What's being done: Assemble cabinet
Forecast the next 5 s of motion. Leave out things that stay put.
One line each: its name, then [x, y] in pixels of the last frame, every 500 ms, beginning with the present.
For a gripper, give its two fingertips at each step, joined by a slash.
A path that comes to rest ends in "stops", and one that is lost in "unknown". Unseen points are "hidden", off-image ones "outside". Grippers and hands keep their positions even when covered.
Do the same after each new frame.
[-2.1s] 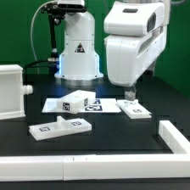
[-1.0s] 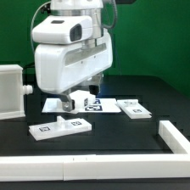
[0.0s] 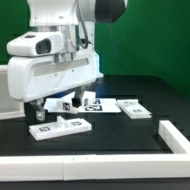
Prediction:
white cabinet door with handle: [60, 129] [60, 129] [60, 129] [50, 133] [34, 139] [36, 140] stops
gripper: [45, 117]/[73, 107] [40, 127]/[73, 117] [39, 129]/[66, 120] [49, 126]/[57, 123] [35, 132]/[37, 131] [37, 133]/[39, 132] [17, 118]/[35, 111] [10, 118]/[40, 106] outside/[21, 103] outside/[16, 103] outside/[19, 95]

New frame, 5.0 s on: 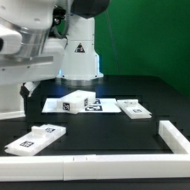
gripper: outside/[19, 95] outside outside/[1, 96] outside/[25, 91] [8, 86]/[44, 84] [8, 87]/[43, 86] [16, 86]/[50, 86] [11, 88]/[44, 89] [2, 84]/[35, 85] outside/[33, 85] [8, 84]/[39, 78]

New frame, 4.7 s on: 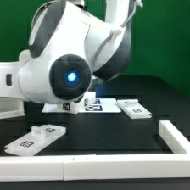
white cabinet body: [9, 92] [9, 92] [9, 92] [9, 92] [9, 92] [9, 92] [9, 92] [9, 92] [9, 92] [9, 92] [14, 84]
gripper: [2, 83]/[35, 84] [7, 85]/[39, 79] [9, 86]/[40, 76] [9, 86]/[39, 76] [8, 88]/[38, 78] [8, 89]/[38, 78] [8, 89]/[38, 78] [2, 88]/[31, 79] [5, 88]/[30, 81] [17, 83]/[19, 82] [19, 80]/[20, 80]

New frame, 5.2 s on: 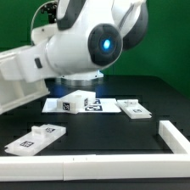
white cabinet body: [17, 78] [23, 70] [44, 60] [47, 63] [74, 78] [79, 88] [93, 90] [95, 94] [93, 98] [102, 106] [102, 108]
gripper: [32, 64]/[33, 64] [35, 55]/[36, 54] [62, 45]/[64, 44] [70, 48]/[71, 47] [92, 60]/[93, 59] [101, 77]/[102, 76] [110, 79]/[111, 78] [112, 84]/[113, 84] [108, 87]/[109, 86] [113, 94]/[114, 93] [114, 101]/[115, 100]

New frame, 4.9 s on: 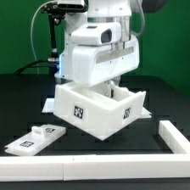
white cabinet body: [99, 109] [113, 107] [100, 113] [95, 117] [106, 120] [123, 122] [131, 124] [137, 133] [146, 137] [144, 137] [144, 137]
gripper: [109, 98]/[110, 98] [124, 102]/[124, 101] [112, 102]/[113, 102] [105, 102]/[106, 102] [106, 103]/[107, 102] [106, 108]/[106, 108] [108, 112]/[108, 112] [113, 120]/[113, 120] [123, 129]/[122, 128] [121, 130]/[121, 129] [125, 128]/[120, 114]

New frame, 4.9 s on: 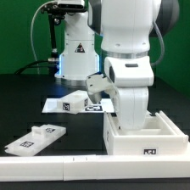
white cabinet door with handle: [134, 109] [134, 109] [134, 109] [134, 109] [134, 109] [134, 109] [134, 109] [134, 107] [134, 104] [134, 101] [137, 101]
gripper: [124, 131]/[119, 120] [123, 107]/[117, 94] [121, 103]/[115, 92] [130, 98]/[120, 89] [138, 99]/[128, 91] [137, 99]/[128, 93] [138, 108]/[130, 101] [135, 107]/[131, 104] [132, 104]/[131, 103] [133, 93]/[132, 92] [132, 95]/[132, 94]

